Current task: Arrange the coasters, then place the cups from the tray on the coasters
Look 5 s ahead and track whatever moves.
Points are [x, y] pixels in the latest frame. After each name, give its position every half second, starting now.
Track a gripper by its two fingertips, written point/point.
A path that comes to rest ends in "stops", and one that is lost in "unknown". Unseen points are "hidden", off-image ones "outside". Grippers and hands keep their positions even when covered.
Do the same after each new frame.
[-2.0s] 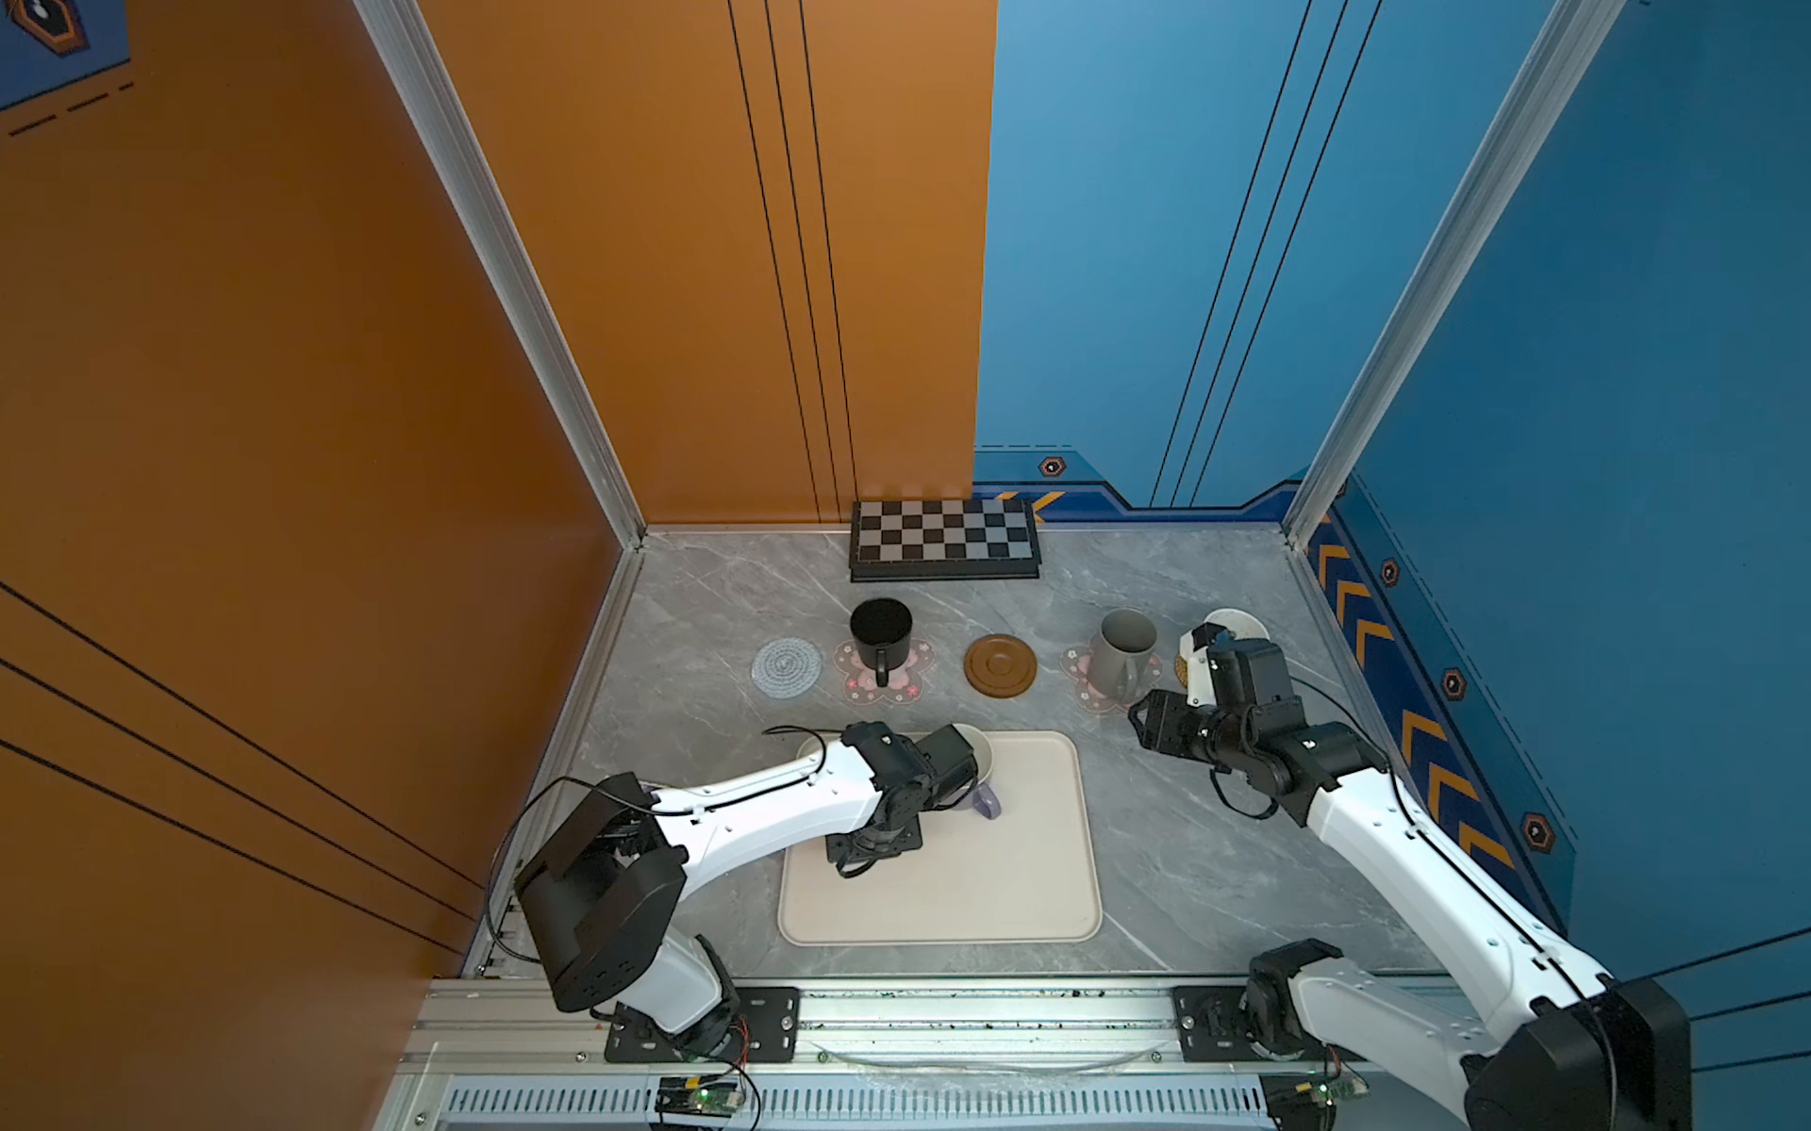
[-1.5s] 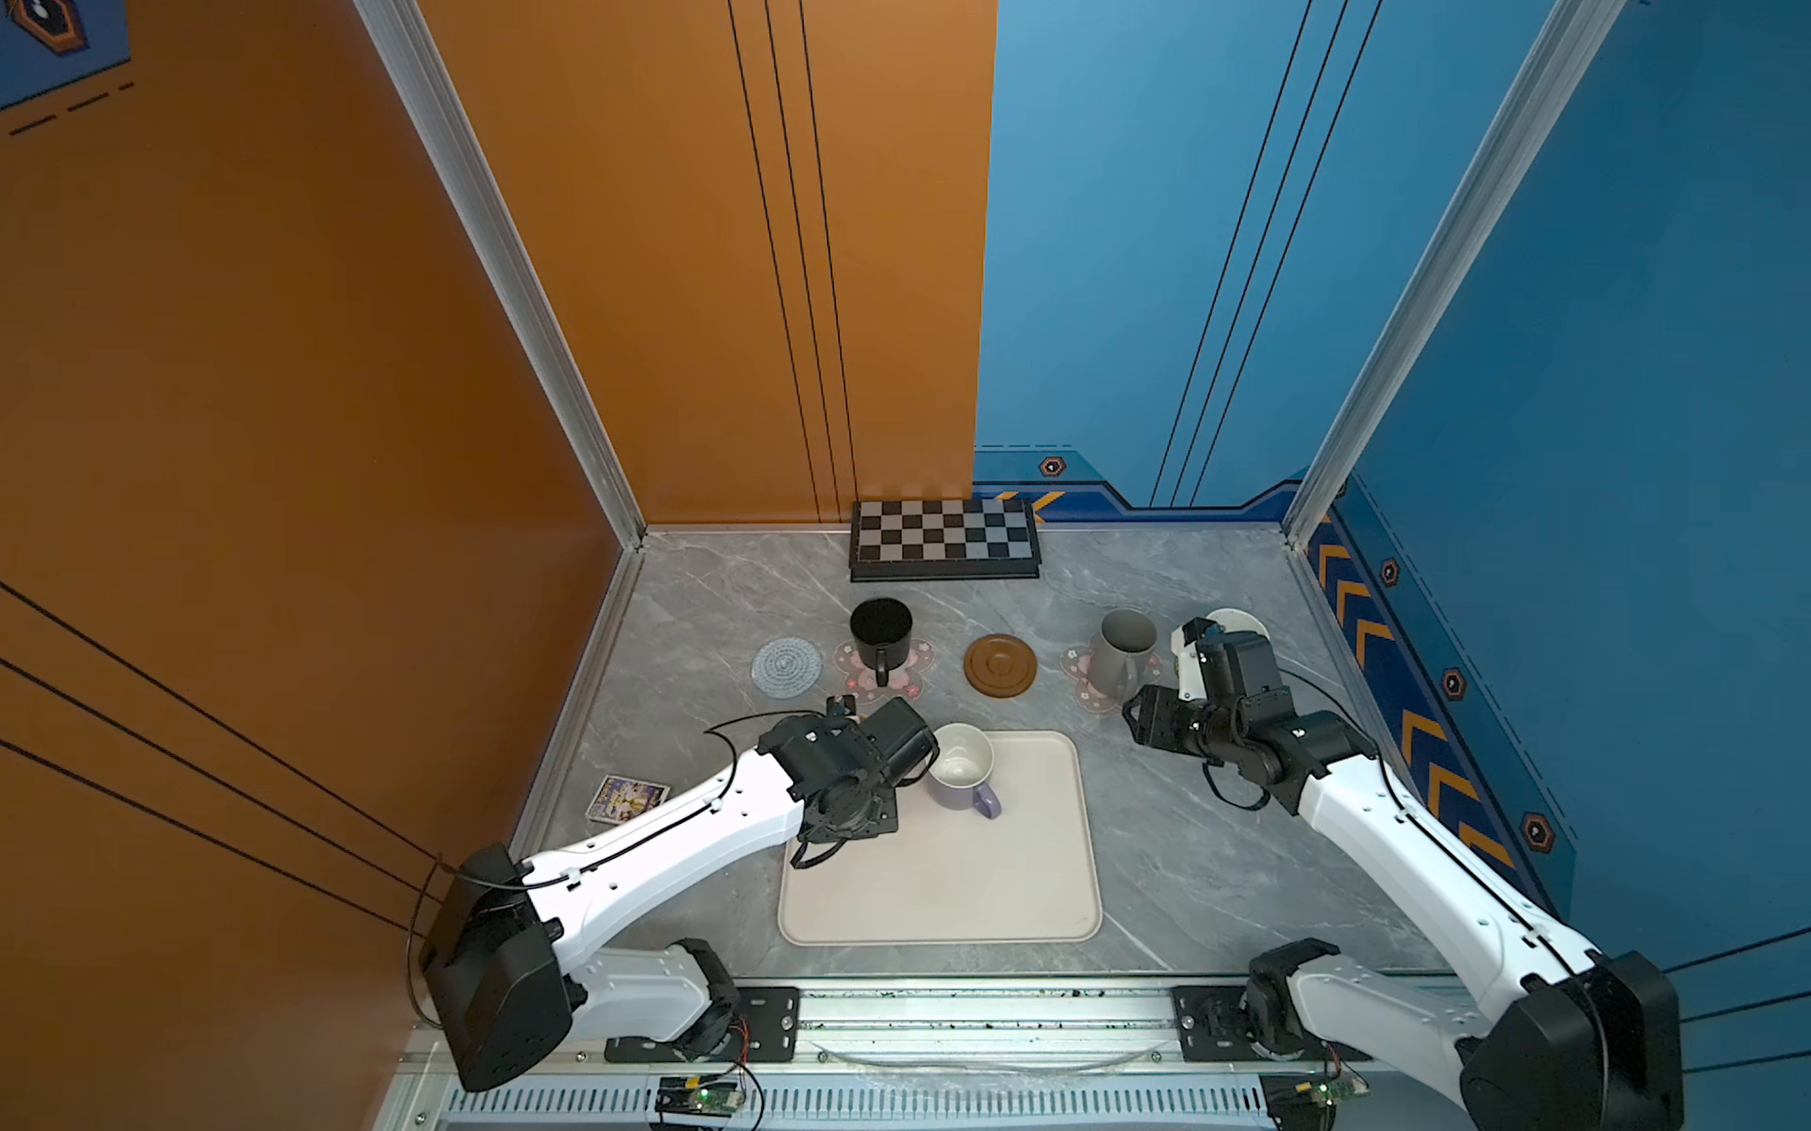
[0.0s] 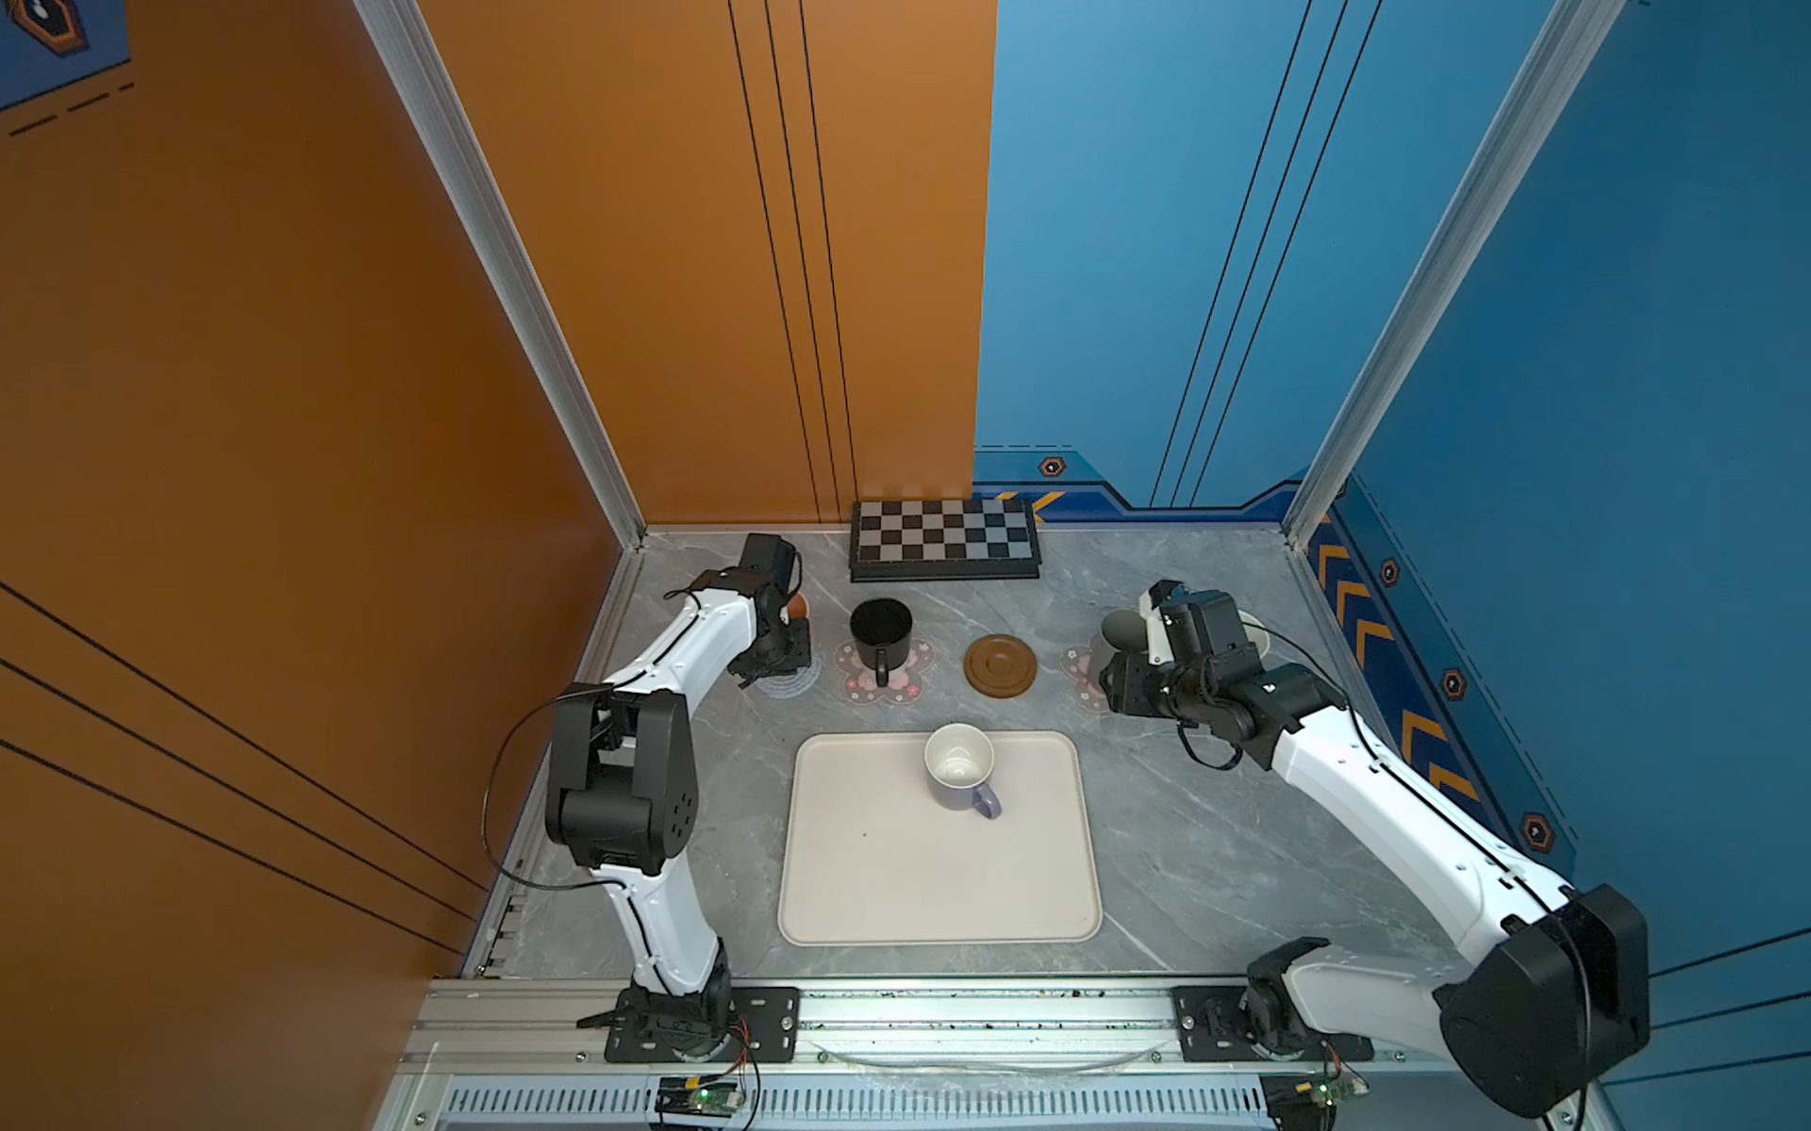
lavender mug with white interior: [962, 769] [962, 769] [962, 769] [962, 769] [962, 769] [962, 769] [962, 769] [961, 769] [956, 767] [959, 759] [988, 696]
robot's left gripper: [777, 666]/[789, 665] [782, 664]/[794, 663] [775, 683]/[787, 683] [772, 682]/[784, 682] [772, 687]/[784, 686] [750, 684]/[797, 679] [720, 666]/[777, 657] [724, 704]/[788, 698] [725, 711]/[788, 706] stops
robot's right gripper: [1101, 679]/[1138, 682] [1090, 688]/[1127, 689] [1084, 692]/[1121, 692] [1083, 692]/[1120, 692] [1079, 694]/[1116, 693] [1080, 693]/[1117, 692] [1036, 740]/[1075, 728] [994, 800]/[1026, 779] [973, 812]/[999, 791] [974, 798]/[981, 793] [1001, 733]/[1009, 730]

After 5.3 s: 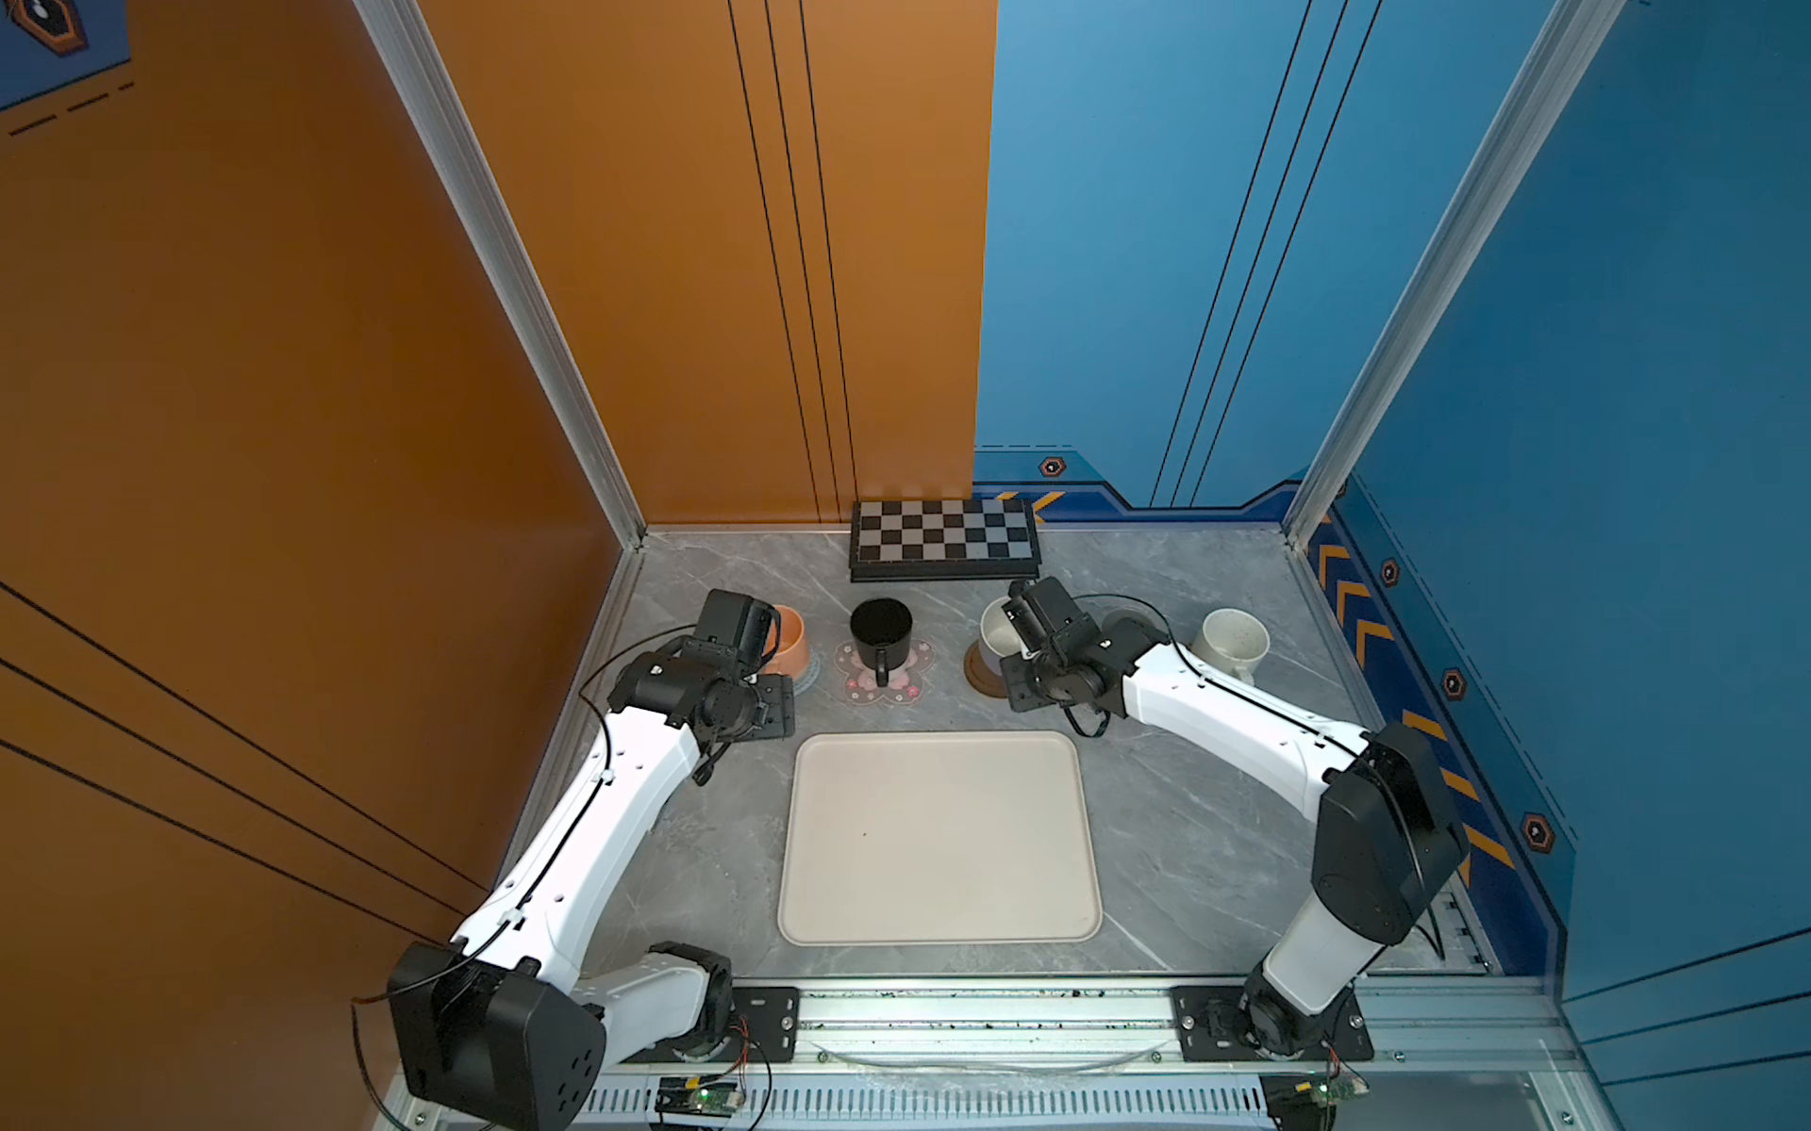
robot's right gripper: [1020, 679]/[1028, 677] [1015, 669]/[1023, 668] [1007, 657]/[1015, 657] [1008, 666]/[1016, 665] [1005, 668]/[1013, 667] [1006, 669]/[1013, 669] [1008, 677]/[1016, 677] [1007, 678]/[1015, 678] [997, 684]/[1013, 684] [1008, 660]/[1041, 658] [1176, 669]/[1230, 678]

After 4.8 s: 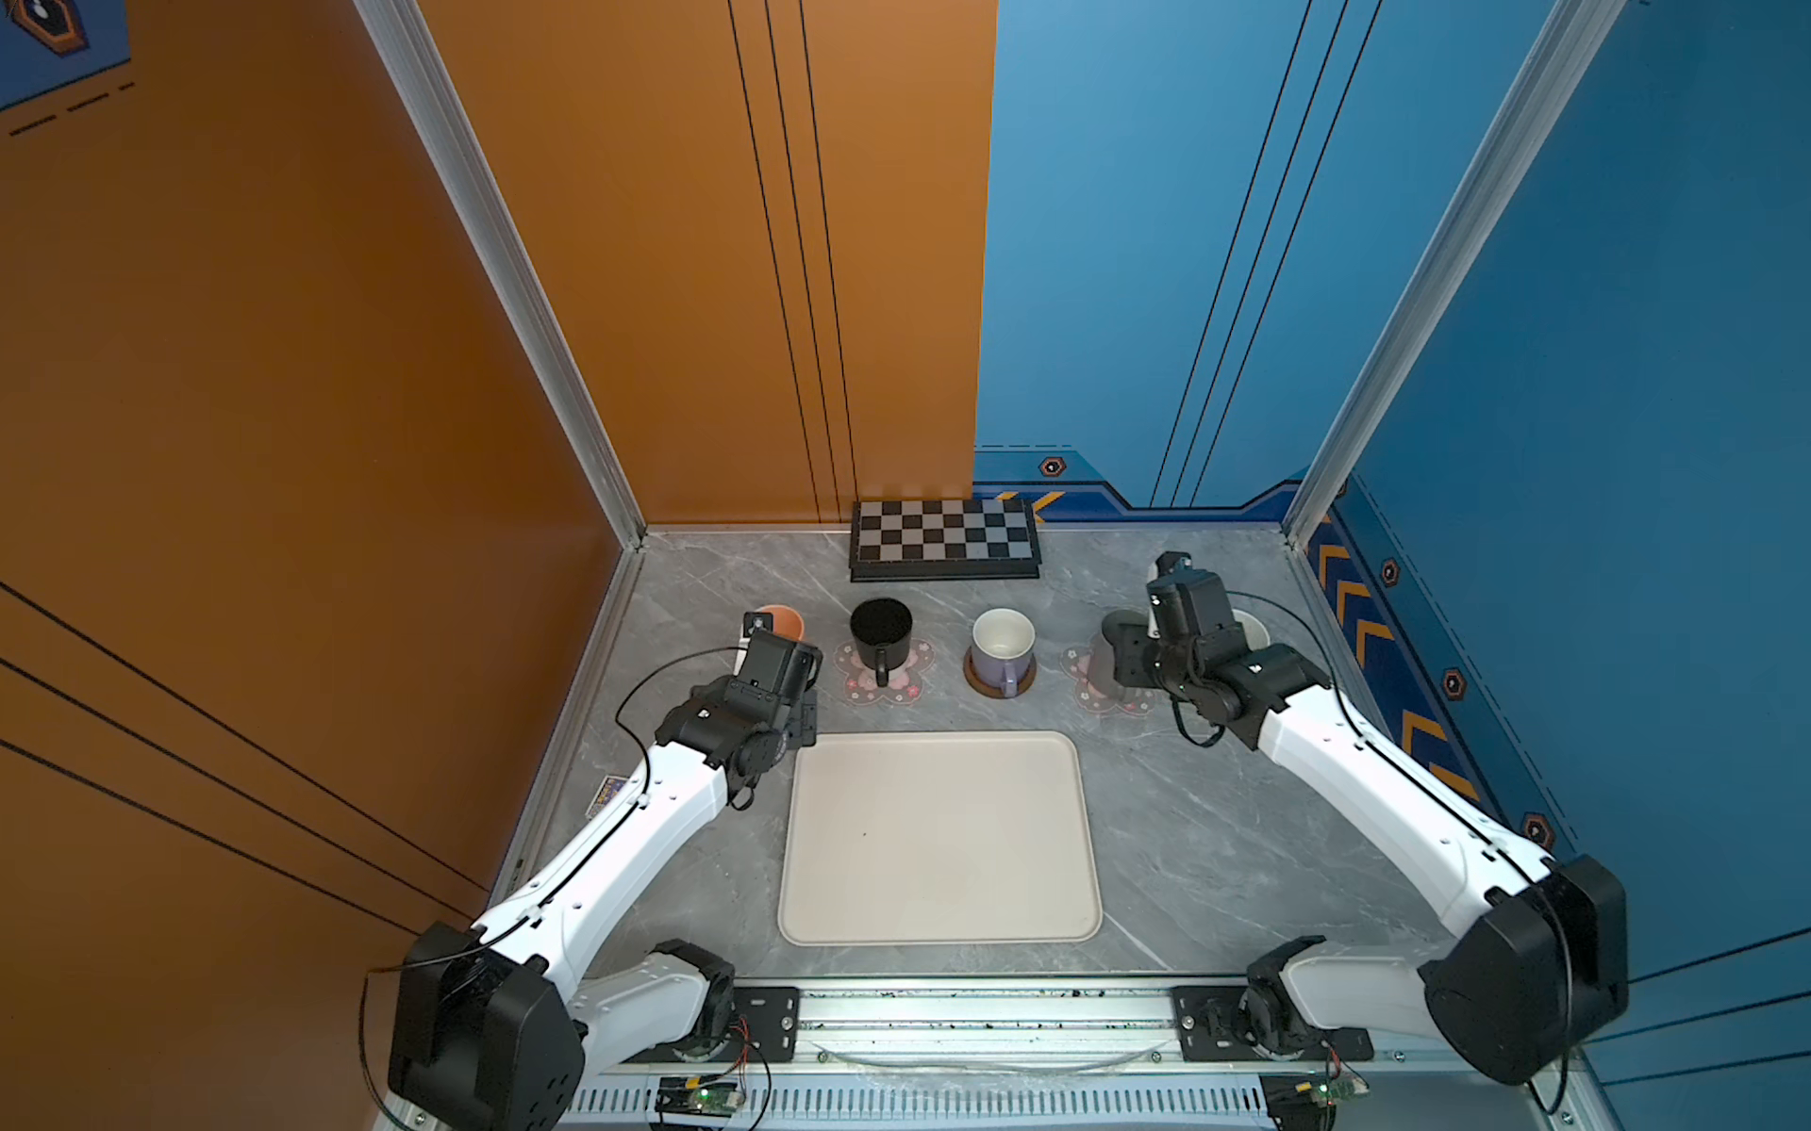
robot's left gripper: [716, 707]/[791, 706] [676, 698]/[752, 682] [631, 728]/[702, 704] [631, 737]/[702, 709] [654, 713]/[725, 692] [690, 687]/[760, 676] stops
robot's right gripper: [1114, 645]/[1154, 648] [1191, 684]/[1264, 700] [1195, 698]/[1268, 716] [1182, 692]/[1252, 706] [1176, 676]/[1245, 685] stops

